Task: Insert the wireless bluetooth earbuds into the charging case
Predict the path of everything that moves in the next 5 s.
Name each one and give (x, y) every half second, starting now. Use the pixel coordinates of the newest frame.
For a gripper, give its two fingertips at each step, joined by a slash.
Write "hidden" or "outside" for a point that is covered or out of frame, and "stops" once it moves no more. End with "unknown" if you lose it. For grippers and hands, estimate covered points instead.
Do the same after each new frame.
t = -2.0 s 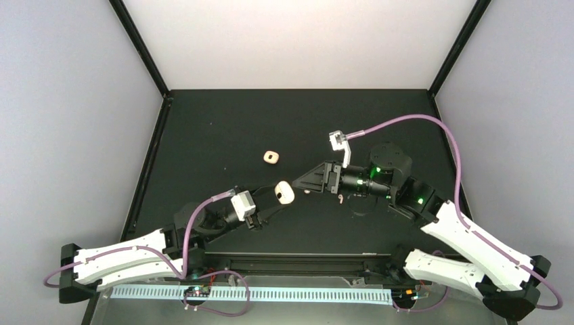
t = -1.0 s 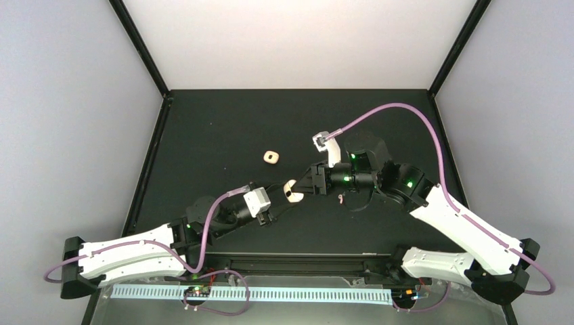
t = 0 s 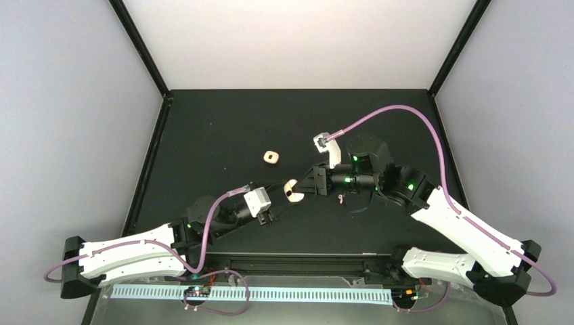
white earbud charging case: (294, 190) (294, 190) (295, 189) (303, 181) (327, 169) (334, 170) (343, 173) (342, 174) (345, 175) (342, 176) (338, 178)
left gripper: (291, 182)/(298, 202) (291, 182)/(298, 202) (290, 180)/(299, 203) (281, 175)/(296, 207) (297, 177)/(299, 200) (321, 171)/(315, 188) (322, 174)/(311, 190) (332, 172)/(325, 188) (334, 173)/(325, 191) (332, 174)/(324, 193) (330, 177)/(330, 192)
right gripper: (291, 189)/(297, 186) (291, 190)/(297, 186) (292, 190)/(297, 185) (301, 182)/(305, 179) (326, 171)/(329, 166) (334, 174)/(338, 168) (343, 177)/(346, 170) (343, 178)/(346, 171) (346, 179)/(349, 171) (343, 180)/(346, 172) (339, 181)/(342, 173)

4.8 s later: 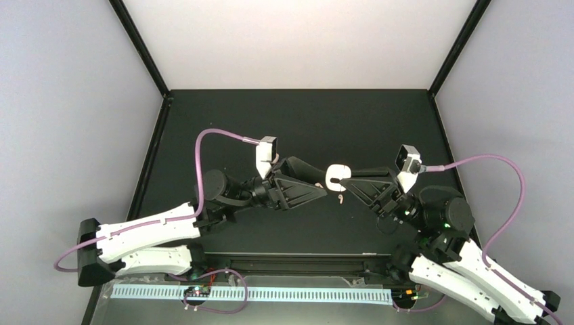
white earbud charging case: (338, 178) (336, 178) (337, 179) (335, 179) (332, 179) (325, 180) (320, 182) (317, 182) (317, 182) (316, 180) (312, 179)
left gripper: (329, 176)/(327, 192) (331, 180)/(334, 193) (333, 180)/(337, 190) (331, 180)/(335, 188) (329, 180)/(333, 187) (322, 181)/(326, 188) (318, 183)/(321, 190) (315, 183)/(319, 191) (315, 182)/(318, 190) (314, 182)/(318, 188) (310, 181)/(313, 187)
right gripper: (339, 181)/(343, 173) (338, 181)/(342, 173) (338, 183)/(342, 174) (339, 185)/(341, 171) (339, 186)/(341, 167) (331, 184)/(334, 166) (326, 185)/(327, 169) (325, 186)/(326, 170) (322, 187)/(324, 171) stops

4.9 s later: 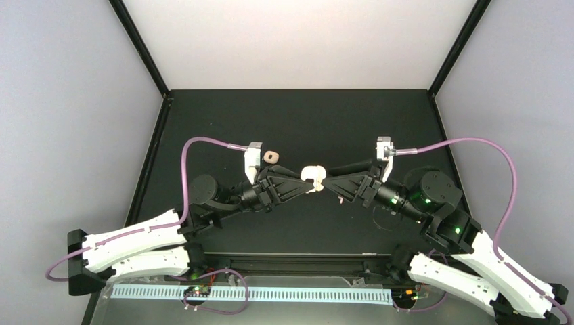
white earbud charging case: (313, 179) (302, 179) (296, 180) (300, 183) (304, 185) (308, 186) (309, 188) (313, 190) (328, 195) (334, 201) (338, 206)
left gripper: (311, 180)/(314, 187) (300, 182)/(304, 188) (293, 183)/(298, 190) (296, 186)/(301, 193) (301, 187)/(305, 195) (303, 188)/(308, 196) (304, 189)/(309, 199) (305, 186)/(307, 207) (274, 182)/(281, 218) (291, 188)/(298, 223) (310, 195)/(317, 228)
right gripper: (321, 182)/(324, 171) (324, 182)/(331, 171) (322, 184)/(331, 173) (313, 189)/(319, 176) (312, 186)/(316, 177) (311, 184)/(317, 178) (312, 183)/(317, 180) (316, 183)/(320, 180) (330, 188)/(334, 185) (335, 192)/(338, 189) (338, 197)/(343, 194)

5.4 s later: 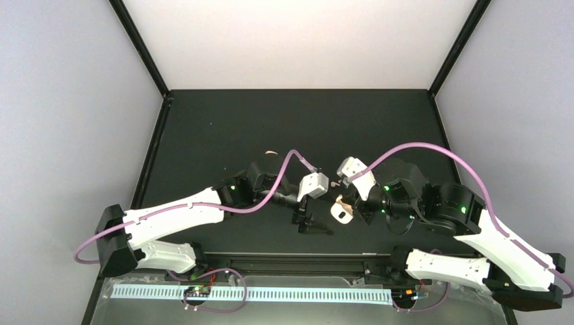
white earbud charging case: (343, 210) (345, 206) (347, 204) (349, 203) (350, 202) (352, 201) (352, 203) (346, 204) (338, 204) stops
left gripper: (326, 201)/(334, 233) (335, 195)/(337, 222) (341, 196)/(343, 218) (345, 199)/(349, 216) (348, 200)/(352, 215) (350, 202)/(354, 215) (349, 203)/(353, 217) (342, 202)/(345, 217) (335, 200)/(337, 216) stops
right gripper: (342, 200)/(346, 198) (345, 196)/(349, 195) (347, 195)/(351, 194) (348, 195)/(352, 195) (351, 197)/(354, 192) (356, 201)/(355, 190) (359, 207)/(354, 190) (351, 206)/(349, 191) (343, 205)/(343, 193) (340, 205)/(339, 193) (336, 203)/(337, 194)

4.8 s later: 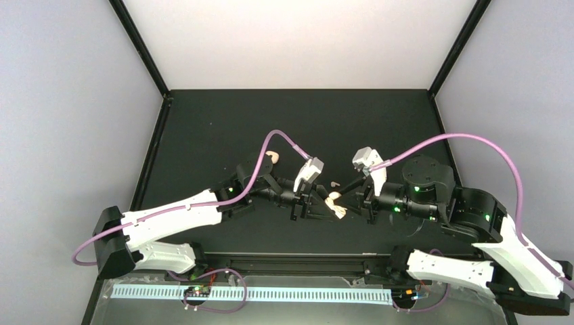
white earbud charging case: (335, 206) (335, 207) (336, 205) (345, 184) (316, 181) (313, 194) (314, 197) stops
left gripper: (332, 201)/(335, 217) (329, 203)/(330, 220) (330, 197)/(330, 227) (305, 188)/(309, 213) (284, 175)/(295, 209) (296, 184)/(301, 218) (304, 188)/(309, 215) (307, 191)/(311, 212) stops
right gripper: (337, 205)/(337, 193) (335, 201)/(336, 195) (337, 198)/(339, 193) (347, 178)/(350, 175) (317, 175)/(319, 172) (313, 187)/(317, 185) (313, 191)/(317, 187) stops

